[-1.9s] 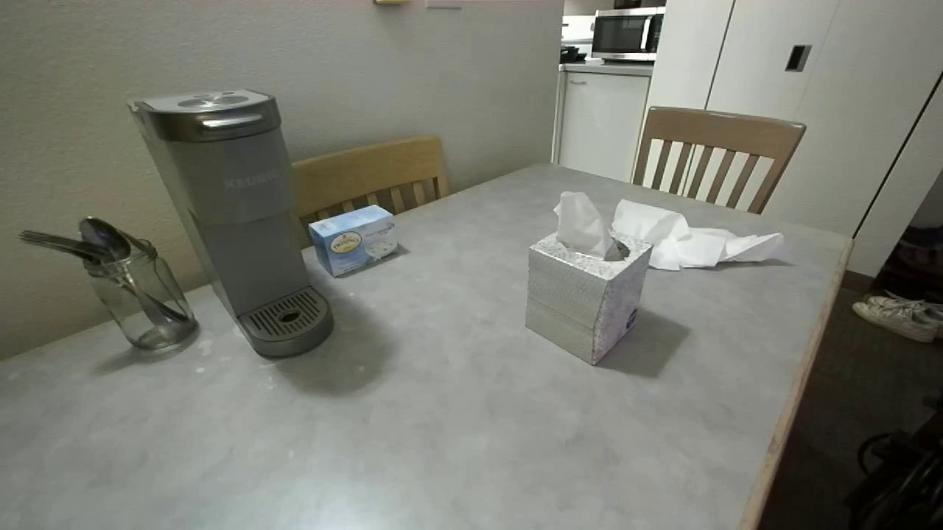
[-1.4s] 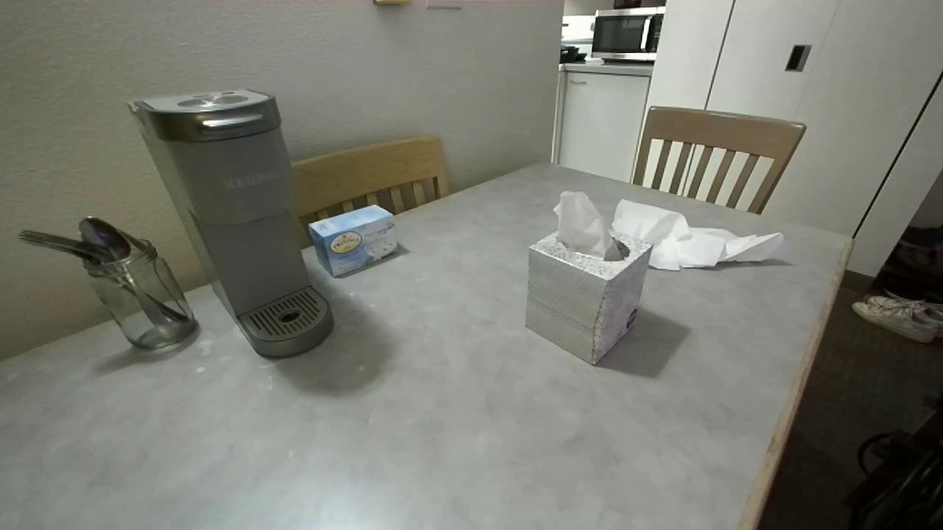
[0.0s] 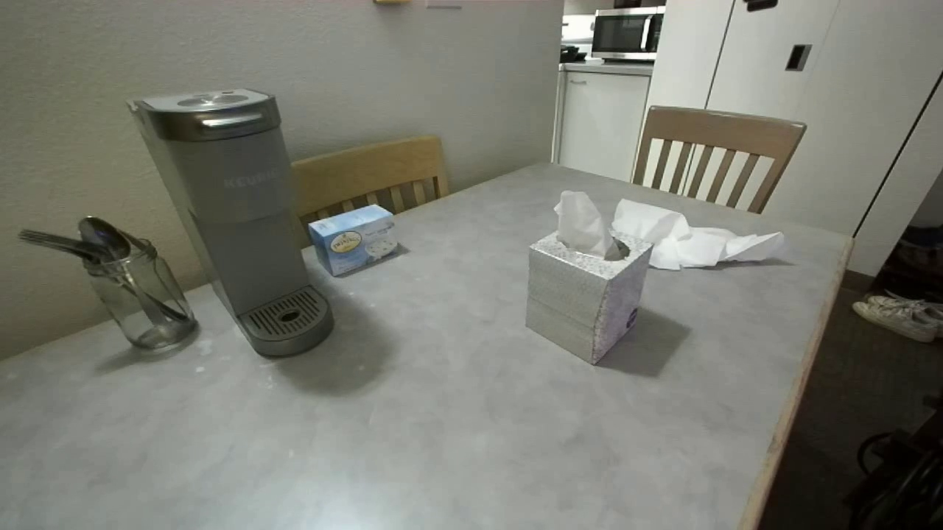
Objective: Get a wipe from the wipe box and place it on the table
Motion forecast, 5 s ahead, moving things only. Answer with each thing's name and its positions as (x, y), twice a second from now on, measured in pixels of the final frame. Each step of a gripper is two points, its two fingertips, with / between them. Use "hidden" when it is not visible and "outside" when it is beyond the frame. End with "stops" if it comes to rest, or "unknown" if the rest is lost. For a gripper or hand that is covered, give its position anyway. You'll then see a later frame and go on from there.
black robot gripper: (751, 10)/(771, 6) (690, 34)/(716, 28) (596, 83)/(636, 72) (564, 137)/(609, 123) (532, 144)/(580, 134) (521, 157)/(570, 148) (528, 178)/(572, 166) (539, 198)/(577, 181) (550, 217)/(582, 196) (557, 218)/(579, 200) (560, 200)/(569, 193)

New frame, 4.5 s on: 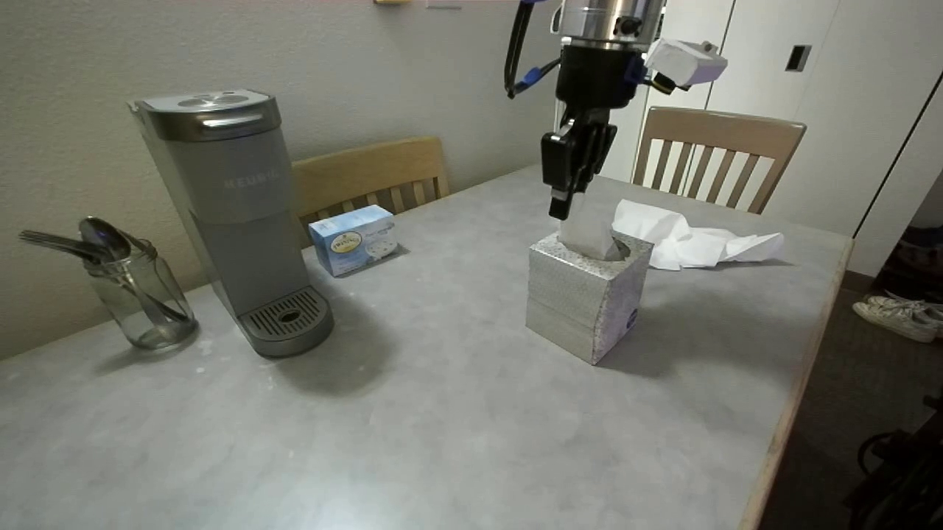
white tissue: (588, 228) (585, 219) (586, 191) (591, 153) (592, 106) (608, 66) (623, 46) (620, 100) (634, 144) (667, 186) (670, 213)
black robot gripper: (557, 218)/(579, 200) (561, 197)/(569, 190) (570, 146)/(578, 140) (575, 78)/(582, 72) (575, 7)/(582, 4) outside outside (620, 69)/(625, 68) (633, 95)/(638, 92) (661, 158)/(666, 155) (669, 192)/(674, 189)

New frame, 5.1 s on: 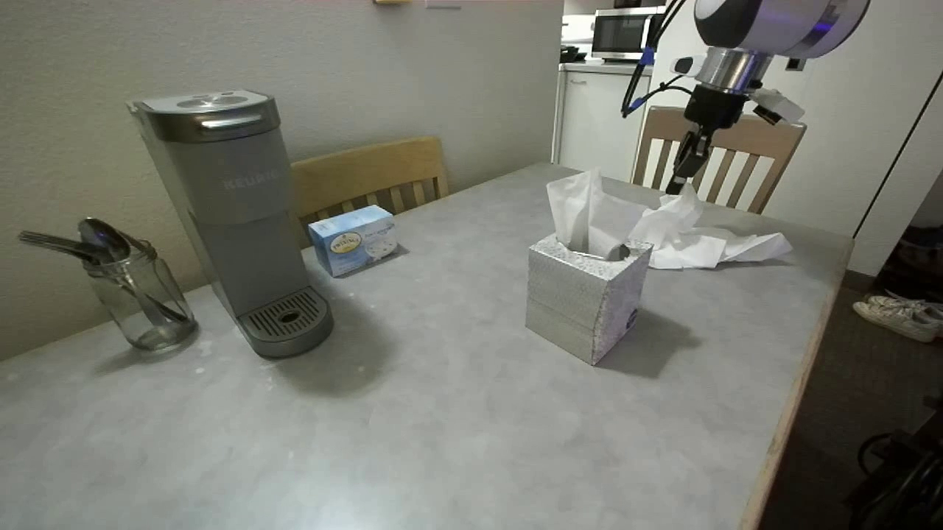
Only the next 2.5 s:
white tissue: (670, 216) (669, 233) stops
black robot gripper: (670, 196)/(675, 193) (667, 222)/(673, 217) (663, 213)/(669, 203) (656, 154)/(663, 145) (646, 112)/(659, 104) (636, 70)/(654, 63)

